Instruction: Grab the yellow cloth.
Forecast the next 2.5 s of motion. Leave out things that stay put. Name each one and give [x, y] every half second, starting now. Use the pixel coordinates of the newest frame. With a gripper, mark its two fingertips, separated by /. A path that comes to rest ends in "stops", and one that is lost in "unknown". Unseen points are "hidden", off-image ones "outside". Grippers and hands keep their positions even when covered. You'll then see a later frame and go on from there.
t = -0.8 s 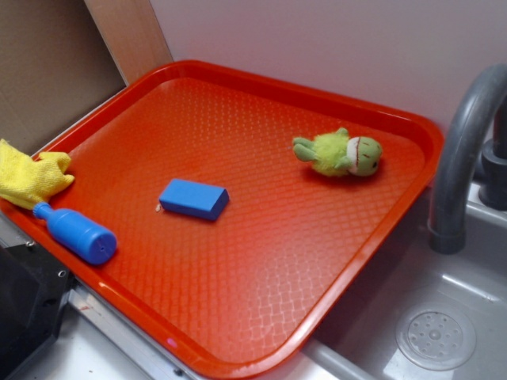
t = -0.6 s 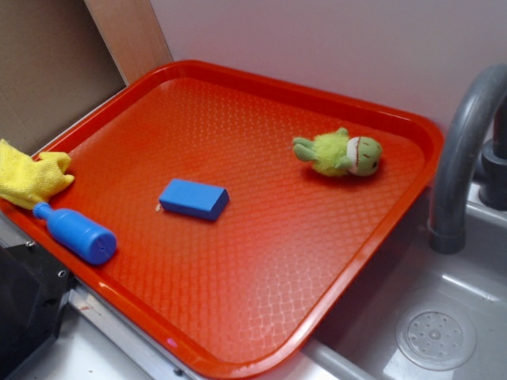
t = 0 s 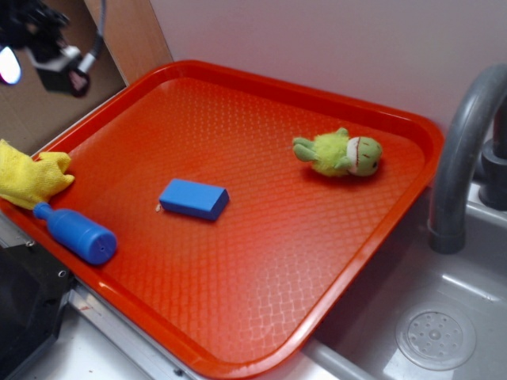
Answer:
robot's right gripper: [3, 71]/[60, 81] [12, 152]/[74, 155] outside/[53, 177] [25, 170]/[62, 180] [38, 175]/[55, 180] [42, 151]/[57, 154]

